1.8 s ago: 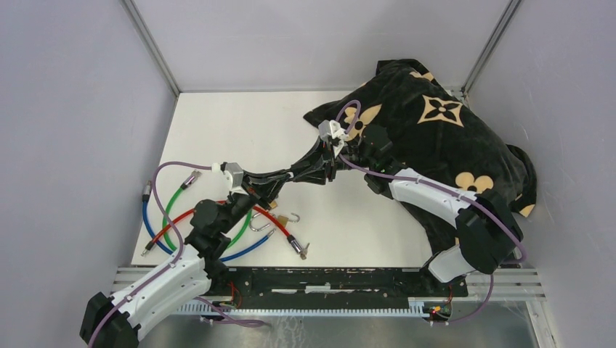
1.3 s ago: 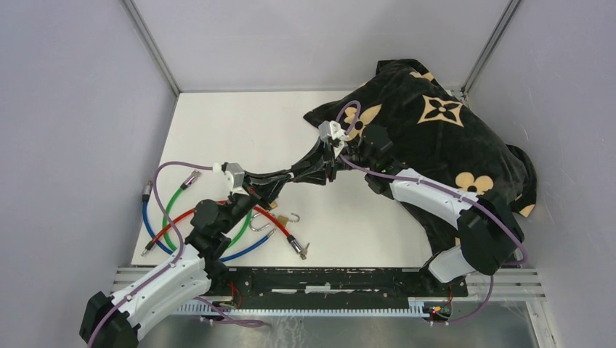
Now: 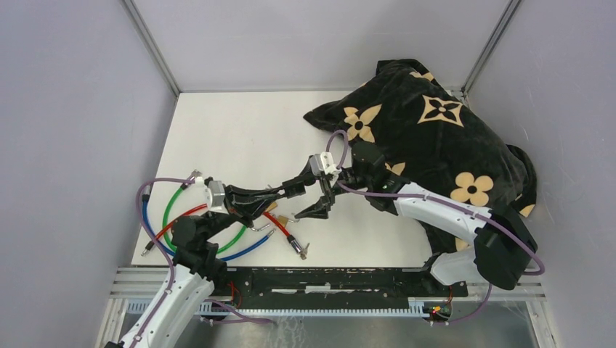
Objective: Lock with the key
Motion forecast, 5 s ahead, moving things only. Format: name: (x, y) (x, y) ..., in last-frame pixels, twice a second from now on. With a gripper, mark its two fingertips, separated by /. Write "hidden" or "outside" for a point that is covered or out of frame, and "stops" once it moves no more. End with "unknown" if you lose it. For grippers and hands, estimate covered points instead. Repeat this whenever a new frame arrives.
black-headed key: (308, 182) (308, 181) (308, 183) hidden (308, 188) (330, 174) (344, 168) (347, 172) (346, 175) (344, 180) (342, 183)
robot's right gripper: (295, 215)/(289, 187) (313, 206)/(310, 173) (308, 194)/(306, 182) (305, 185)/(305, 185) (308, 185)/(308, 185) (339, 171)/(339, 171) (346, 167)/(346, 167) (350, 165)/(350, 165) (347, 175)/(347, 175) (346, 179)/(349, 179) (346, 178)/(358, 179)

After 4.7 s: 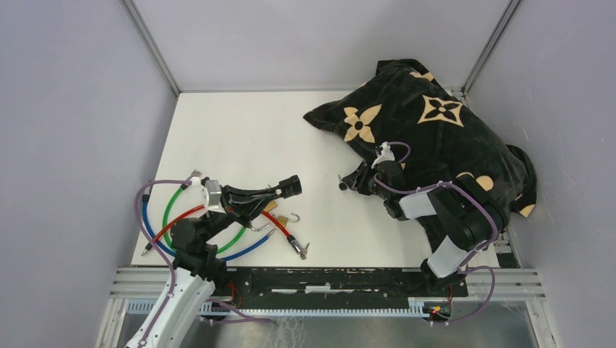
black padlock: (286, 187) (286, 187) (286, 186) (287, 186) (288, 186) (301, 184) (319, 185) (325, 191) stops
robot's left gripper: (275, 190)/(275, 190) (275, 190)/(275, 190) (274, 187)/(274, 187) (275, 188)/(275, 188) (276, 189)/(276, 189) (265, 175)/(278, 193) (247, 167)/(263, 176) (244, 168)/(260, 175) (244, 168)/(260, 175) (244, 168)/(260, 175) (226, 163)/(244, 168)
robot's right gripper: (344, 178)/(352, 180) (340, 176)/(352, 171) (330, 194)/(338, 168) (298, 191)/(295, 175) (288, 186)/(282, 173) (291, 189)/(289, 172) (319, 186)/(331, 173) (323, 197)/(336, 188) (320, 195)/(336, 182) (289, 203)/(292, 182) (275, 205)/(264, 183)

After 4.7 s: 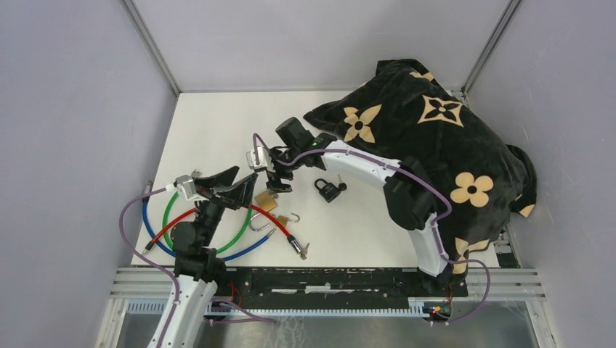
large brass padlock: (263, 211) (262, 211) (266, 210) (282, 208) (299, 205) (309, 204) (308, 204) (311, 208) (312, 209) (312, 209) (311, 203)
small brass padlock: (286, 220) (286, 220) (287, 219) (299, 220) (310, 221) (317, 221) stops
robot's left gripper: (238, 166)/(254, 172) (218, 161)/(236, 165) (216, 161)/(234, 165) (216, 161)/(233, 165) (216, 162)/(234, 167) (217, 162)/(235, 167) (243, 159)/(258, 162) (290, 194)/(301, 206) (299, 207)/(301, 210) (302, 210)/(302, 210) (303, 201)/(303, 201)
robot's right gripper: (271, 194)/(264, 171) (274, 210)/(262, 189) (272, 211)/(263, 195) (310, 211)/(309, 194) (319, 214)/(325, 195) (314, 200)/(318, 190) (317, 210)/(321, 194) (317, 212)/(322, 197) (316, 213)/(320, 198) (315, 220)/(317, 198) (316, 221)/(315, 196)

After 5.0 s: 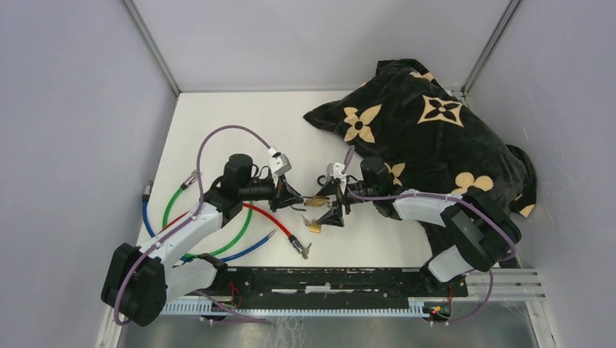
large brass padlock: (311, 203) (314, 200) (314, 200) (308, 195) (307, 198) (306, 196) (306, 194) (305, 190) (305, 186) (302, 182) (301, 181)
robot's left gripper: (303, 199)/(303, 199) (305, 195)/(305, 195) (300, 190)/(302, 198) (293, 193)/(295, 201) (293, 197)/(293, 197) (293, 194)/(293, 194) (295, 193)/(295, 193) (297, 188)/(297, 188) (294, 180)/(294, 180) (289, 176)/(289, 176) (289, 180)/(289, 180)
robot's right gripper: (317, 221)/(316, 197) (312, 203)/(312, 201) (313, 200)/(313, 196) (310, 198)/(309, 193) (308, 201)/(308, 197) (305, 200)/(304, 195) (304, 199)/(304, 195) (304, 195)/(305, 191) (299, 186)/(300, 182) stops

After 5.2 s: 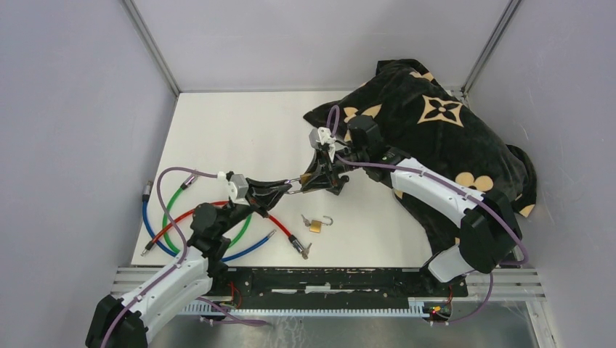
large brass padlock: (302, 183) (304, 187) (305, 189) (305, 183) (305, 174) (305, 175) (305, 176) (305, 174) (306, 170) stops
robot's left gripper: (291, 184)/(292, 184) (293, 187)/(296, 192) (298, 193)/(298, 193) (294, 184)/(294, 184) (292, 179)/(292, 179) (291, 176)/(291, 176) (292, 176)/(292, 176) (291, 176)/(293, 179) (277, 165)/(285, 177) (287, 171)/(290, 176) (292, 175)/(292, 175)
robot's right gripper: (300, 186)/(299, 182) (304, 191)/(302, 186) (307, 194)/(306, 190) (305, 188)/(303, 181) (304, 181)/(301, 161) (308, 189)/(304, 172) (304, 180)/(303, 172) (304, 178)/(303, 174) (308, 171)/(307, 166) stops

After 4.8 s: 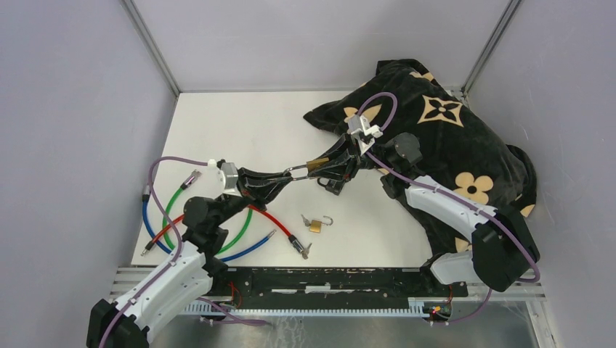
large brass padlock: (306, 170) (308, 167) (311, 165) (310, 162) (309, 156) (307, 149) (302, 141) (299, 136) (300, 138) (305, 152) (309, 177)
robot's left gripper: (292, 175)/(292, 175) (295, 173)/(295, 173) (296, 172)/(296, 172) (296, 170)/(296, 170) (296, 162)/(296, 162) (297, 153)/(297, 153) (292, 146)/(292, 146) (290, 143)/(290, 143) (291, 143)/(291, 143) (297, 155)/(297, 155) (308, 184)/(308, 184)
robot's right gripper: (308, 170)/(307, 165) (309, 168)/(308, 163) (310, 168)/(309, 163) (308, 165)/(307, 159) (305, 160)/(304, 154) (303, 153)/(302, 147) (296, 145)/(295, 139) (292, 142)/(291, 136) (290, 144)/(289, 138) (299, 156)/(298, 150) (308, 191)/(306, 177)

